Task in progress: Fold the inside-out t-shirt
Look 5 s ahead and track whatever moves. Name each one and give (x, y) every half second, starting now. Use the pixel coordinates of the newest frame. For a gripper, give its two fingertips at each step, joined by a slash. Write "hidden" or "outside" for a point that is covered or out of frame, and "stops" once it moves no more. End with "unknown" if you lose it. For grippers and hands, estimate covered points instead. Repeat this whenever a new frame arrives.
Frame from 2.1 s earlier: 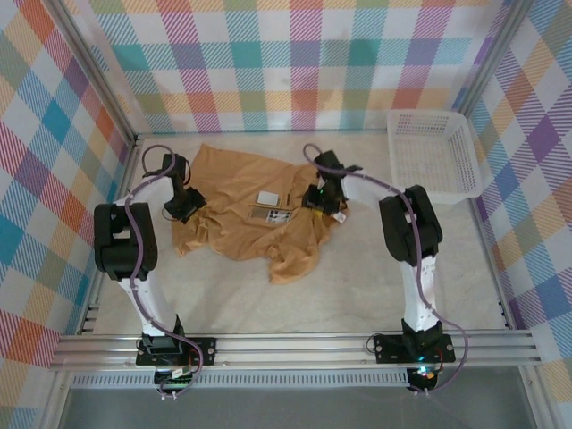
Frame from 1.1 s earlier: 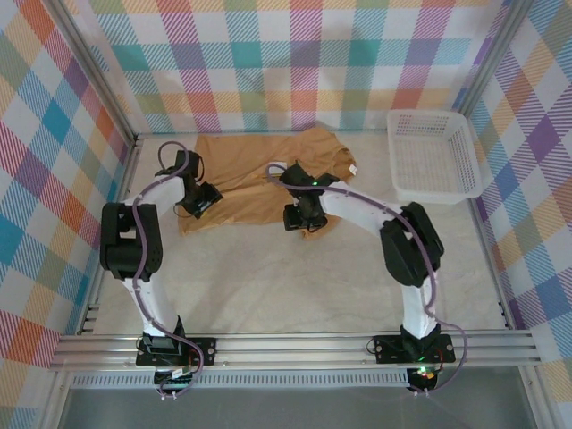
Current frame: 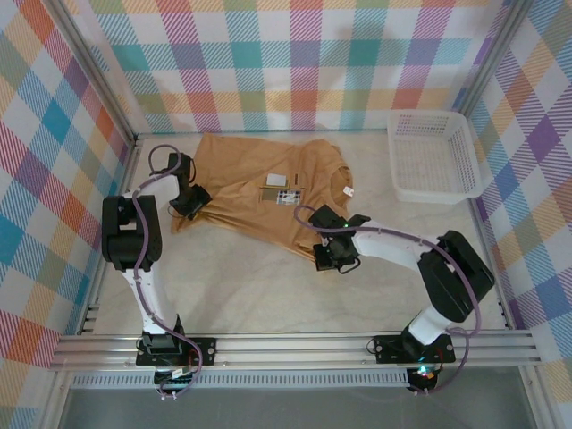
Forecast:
orange-brown t-shirt: (270, 191) (268, 192) (267, 192) (267, 192) (267, 200) (266, 204) (264, 186) (262, 174) (263, 189) stops
robot's left gripper: (197, 214)/(206, 205) (203, 217)/(212, 208) (203, 217)/(212, 209) (202, 218)/(212, 210) (202, 216)/(212, 208) (203, 213)/(213, 205) (197, 217)/(208, 209) (197, 208)/(207, 200) (190, 226)/(203, 216) (163, 250)/(174, 236) (172, 244)/(179, 234)
robot's right gripper: (325, 264)/(325, 264) (327, 246)/(330, 246) (293, 251)/(302, 250) (298, 248)/(302, 248) (289, 261)/(290, 261) (290, 289)/(304, 284) (298, 213)/(312, 216) (320, 164)/(332, 168) (330, 214)/(345, 217) (322, 251)/(336, 254) (332, 253)/(333, 253)

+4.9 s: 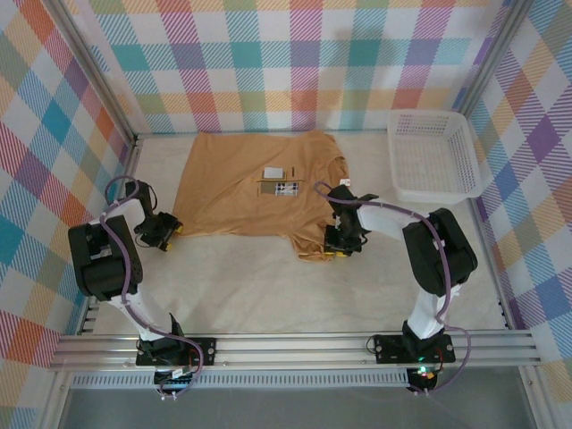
orange-brown t-shirt: (263, 189) (263, 188) (262, 188) (261, 186) (261, 184) (260, 182) (253, 150) (258, 179) (264, 160) (269, 171) (270, 229)
robot's left gripper: (172, 244)/(179, 232) (172, 242)/(172, 242) (170, 235)/(177, 224) (155, 223)/(167, 207) (168, 235)/(177, 224) (168, 206)/(168, 206) (61, 96)/(61, 96) (136, 105)/(136, 104) (132, 66)/(132, 66) (171, 219)/(172, 219) (168, 261)/(179, 247)
robot's right gripper: (328, 252)/(334, 254) (321, 236)/(321, 236) (321, 227)/(321, 227) (321, 231)/(321, 231) (321, 231)/(321, 231) (320, 200)/(320, 200) (405, 100)/(405, 100) (364, 79)/(364, 79) (394, 47)/(394, 47) (358, 217)/(358, 217) (356, 251)/(366, 256)

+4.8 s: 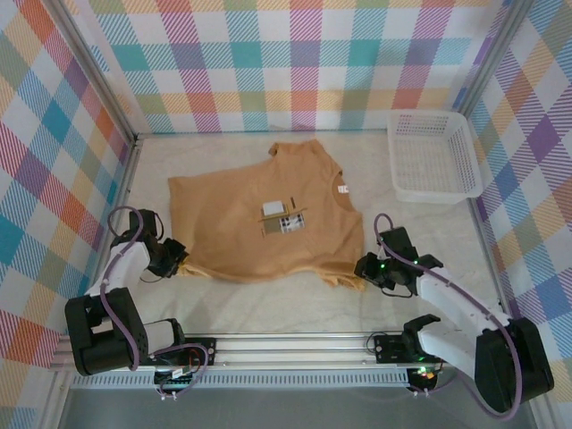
orange-brown t-shirt: (271, 219) (270, 243) (270, 232) (271, 215) (271, 214) (271, 214) (271, 213) (271, 212) stops
robot's left gripper: (181, 264)/(184, 260) (170, 224)/(182, 210) (193, 207)/(203, 197) (193, 184)/(205, 174) (179, 221)/(193, 212) (186, 236)/(196, 230) (174, 239)/(174, 239) (166, 266)/(177, 254) (193, 215)/(203, 207) (174, 223)/(187, 213) (177, 275)/(186, 265)
robot's right gripper: (357, 271)/(363, 274) (336, 206)/(346, 210) (313, 181)/(322, 185) (334, 159)/(342, 164) (306, 186)/(317, 190) (307, 197)/(318, 201) (315, 196)/(324, 200) (315, 196)/(326, 201) (322, 193)/(334, 197) (326, 217)/(339, 220) (333, 276)/(345, 277)

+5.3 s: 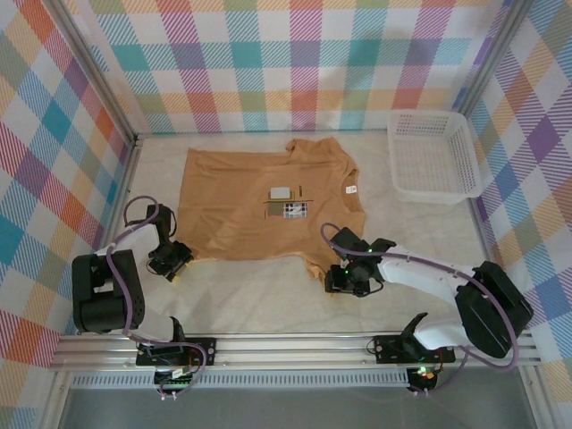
orange-brown t-shirt: (273, 208) (273, 208) (273, 208) (271, 208) (261, 198) (252, 183) (269, 222) (274, 238) (275, 249) (276, 256) (276, 256)
robot's left gripper: (176, 275)/(186, 266) (177, 273)/(178, 271) (172, 268)/(182, 256) (171, 266)/(180, 255) (158, 223)/(158, 223) (53, 132)/(54, 132) (131, 144)/(131, 144) (179, 203)/(193, 188) (194, 204)/(212, 189) (201, 215)/(218, 202) (202, 220)/(219, 208)
robot's right gripper: (330, 288)/(343, 289) (342, 293)/(342, 293) (336, 291)/(336, 291) (333, 288)/(333, 288) (334, 220)/(334, 220) (418, 121)/(418, 121) (386, 80)/(386, 80) (323, 162)/(337, 161) (322, 161)/(335, 163) (319, 173)/(332, 175) (320, 167)/(329, 168)

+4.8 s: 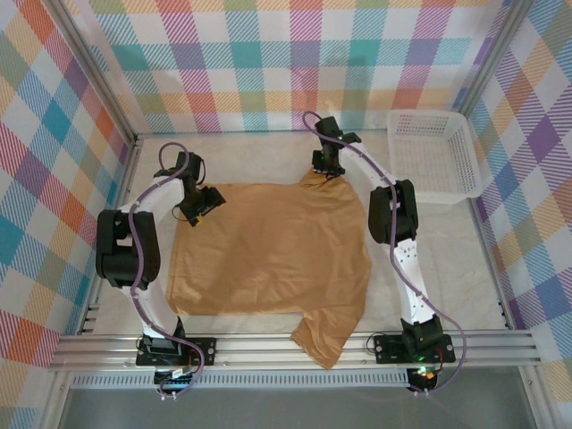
orange-brown t-shirt: (276, 256) (276, 256) (276, 255) (276, 252) (276, 251) (276, 246) (275, 219) stops
robot's left gripper: (202, 219)/(219, 206) (202, 220)/(219, 207) (202, 219)/(219, 207) (201, 222)/(218, 210) (194, 223)/(212, 210) (200, 219)/(217, 207) (200, 189)/(216, 177) (167, 206)/(183, 192) (167, 255)/(180, 242) (174, 249)/(174, 249) (170, 248)/(170, 248)
robot's right gripper: (321, 169)/(327, 169) (321, 169)/(330, 170) (325, 176)/(326, 176) (324, 159)/(324, 159) (317, 157)/(327, 157) (329, 201)/(340, 203) (335, 157)/(344, 161) (321, 169)/(335, 172) (311, 276)/(328, 274) (306, 321)/(323, 313) (318, 309)/(318, 309)

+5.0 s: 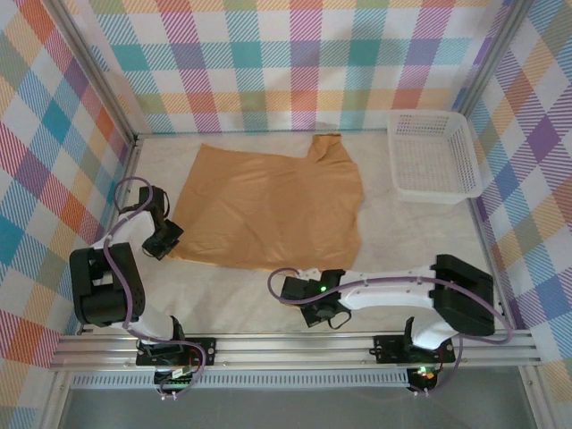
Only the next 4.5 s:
robot's left gripper: (170, 248)/(170, 248) (166, 257)/(179, 244) (174, 254)/(174, 254) (178, 254)/(178, 254) (179, 232)/(179, 232) (179, 231)/(192, 223) (186, 236)/(201, 226) (177, 242)/(191, 231) (178, 247)/(195, 236) (172, 228)/(191, 216)
robot's right gripper: (318, 308)/(318, 308) (326, 295)/(326, 295) (339, 287)/(339, 287) (349, 267)/(349, 267) (342, 225)/(342, 225) (333, 199)/(343, 199) (341, 239)/(354, 240) (353, 244)/(353, 244) (349, 244)/(358, 245) (330, 236)/(341, 237)

